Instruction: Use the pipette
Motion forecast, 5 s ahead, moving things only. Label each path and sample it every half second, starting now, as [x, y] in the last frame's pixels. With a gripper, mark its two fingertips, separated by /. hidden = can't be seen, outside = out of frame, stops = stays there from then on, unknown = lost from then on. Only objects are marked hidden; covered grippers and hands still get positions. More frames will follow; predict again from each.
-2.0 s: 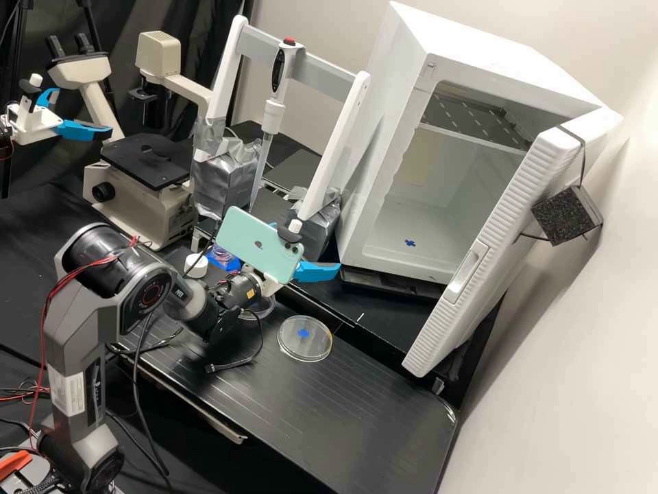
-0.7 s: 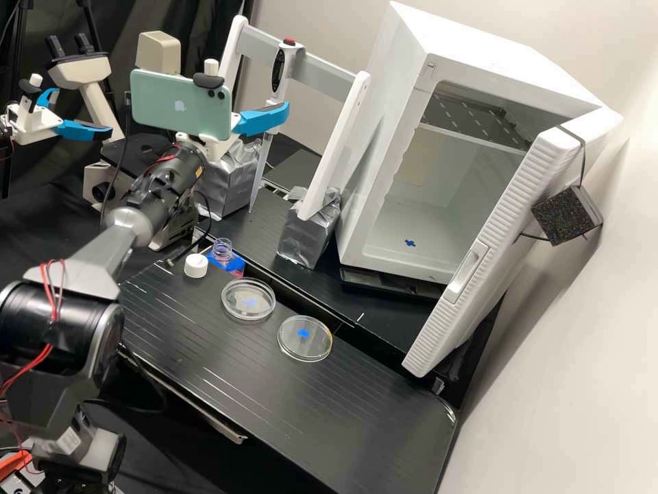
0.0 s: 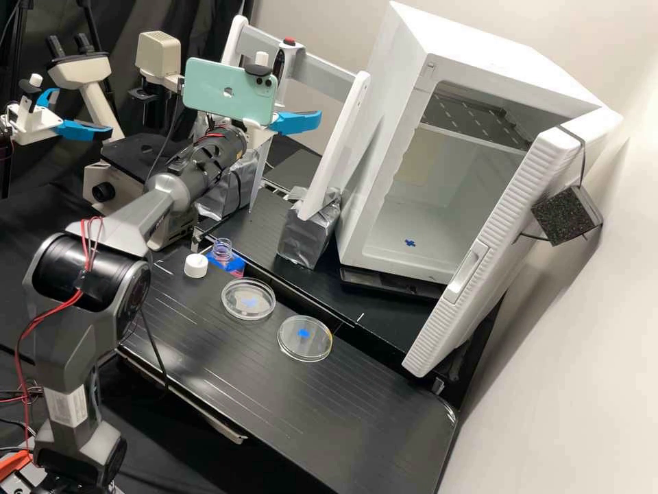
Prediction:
white pipette with red button: [272, 115] [272, 115] [272, 115] [272, 115] [275, 116] [275, 117] [269, 113] [267, 105] [282, 102] [280, 119] [257, 131]
robot's right gripper: [293, 107]/[274, 101] [292, 114]/[274, 108] [292, 114]/[274, 108] [291, 116]/[272, 110] [293, 118]/[274, 111] [293, 119]/[274, 112] [285, 116]/[266, 108] [281, 109]/[262, 101] [306, 102]/[287, 92] [294, 125]/[275, 112] [274, 131]/[254, 121]

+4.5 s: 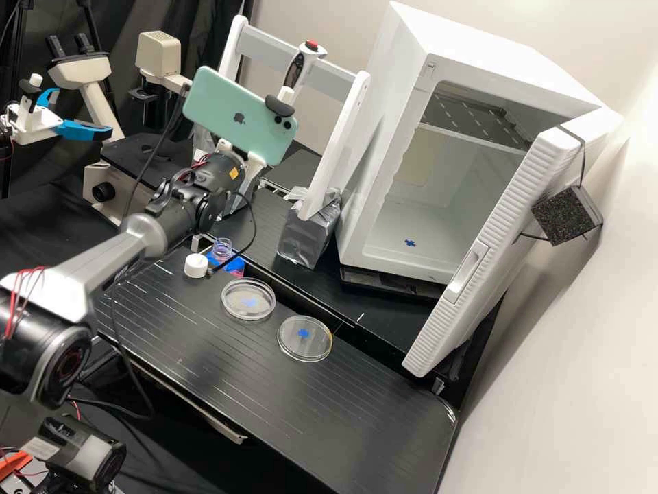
white pipette with red button: [280, 119] [257, 131] [252, 151] [253, 170] [247, 180] [241, 190] [240, 194] [240, 191] [244, 188] [254, 186] [264, 184]
robot's right gripper: [294, 125]/[275, 112] [274, 131]/[254, 121] [270, 155]/[251, 144] [269, 170]/[250, 160] [264, 189]/[247, 177] [259, 191]/[242, 180] [256, 206]/[239, 196] [256, 208]/[240, 198] [261, 177]/[244, 166] [266, 145]/[246, 131] [271, 177]/[250, 164]

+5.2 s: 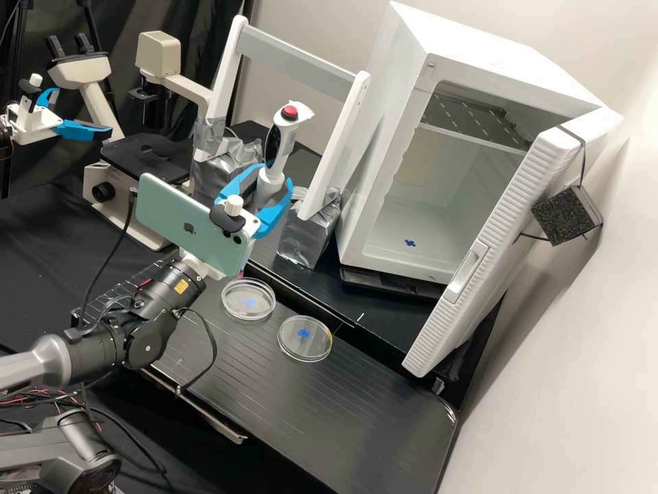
white pipette with red button: [268, 183] [269, 192] [267, 190] [257, 175] [255, 125] [266, 77] [270, 78] [270, 93] [270, 105] [268, 110] [266, 111]
robot's right gripper: [288, 189]/[266, 174] [292, 201]/[270, 188] [291, 200]/[269, 187] [283, 190]/[261, 178] [269, 107]/[245, 96] [280, 68]/[259, 60] [288, 78]/[268, 71] [291, 91]/[272, 84] [288, 102]/[268, 95] [288, 110]/[269, 103] [309, 124]/[238, 96]

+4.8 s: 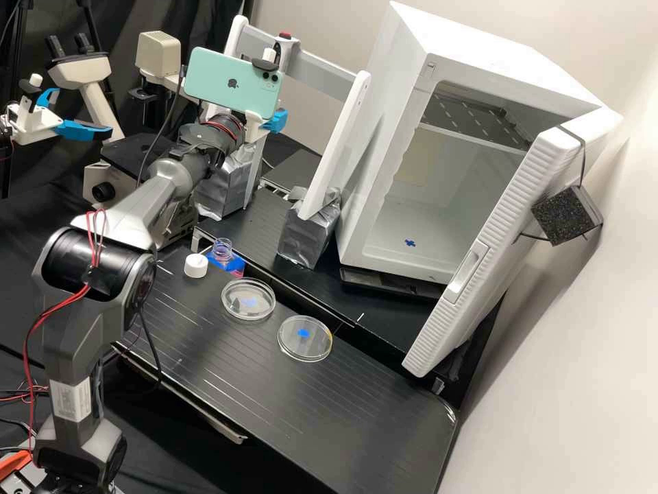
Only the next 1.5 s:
robot's right gripper: [285, 110]/[267, 103] [306, 132]/[236, 105] [305, 172]/[236, 139] [309, 196]/[233, 152]

